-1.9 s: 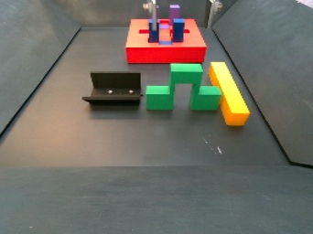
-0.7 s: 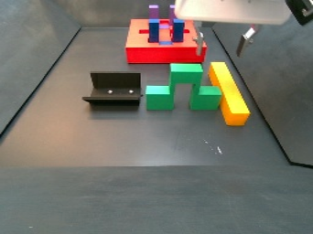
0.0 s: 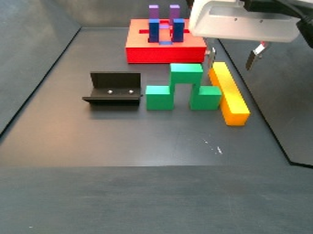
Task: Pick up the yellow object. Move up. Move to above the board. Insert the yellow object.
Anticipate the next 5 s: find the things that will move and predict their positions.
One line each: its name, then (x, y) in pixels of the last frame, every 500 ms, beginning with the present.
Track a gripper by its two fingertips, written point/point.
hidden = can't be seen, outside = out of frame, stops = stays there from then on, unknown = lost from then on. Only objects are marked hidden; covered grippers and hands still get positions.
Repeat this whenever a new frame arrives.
gripper: (209, 66)/(245, 69) (209, 78)/(243, 80) (211, 83)/(246, 85) (212, 86)/(246, 87) (212, 89)/(245, 90) (212, 93)/(245, 94) (212, 93)/(245, 94) (218, 92)/(240, 93) (218, 91)/(233, 91) (216, 90)/(231, 90) (214, 87)/(229, 88)

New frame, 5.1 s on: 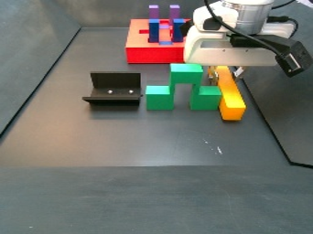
yellow rectangular bar: (226, 88) (234, 63) (264, 1) hidden hidden hidden hidden hidden hidden (165, 3) (165, 5)
gripper: (213, 87)/(228, 87) (219, 62)/(236, 63) outside outside outside outside outside outside outside (157, 1)/outside (157, 3)/(169, 3)

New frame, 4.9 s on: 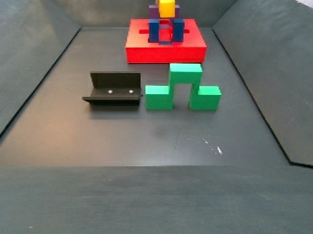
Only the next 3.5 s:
yellow rectangular bar: (166, 4) (163, 7) (165, 8) (167, 9) (166, 12) (165, 17) (164, 24) (165, 27)
gripper: (157, 3)/(169, 2) (154, 6)/(166, 5) (154, 8)/(166, 7) (160, 8)/(172, 7) (158, 13)/(170, 12) (156, 16)/(168, 15) (156, 25)/(168, 23) (157, 29)/(168, 27)

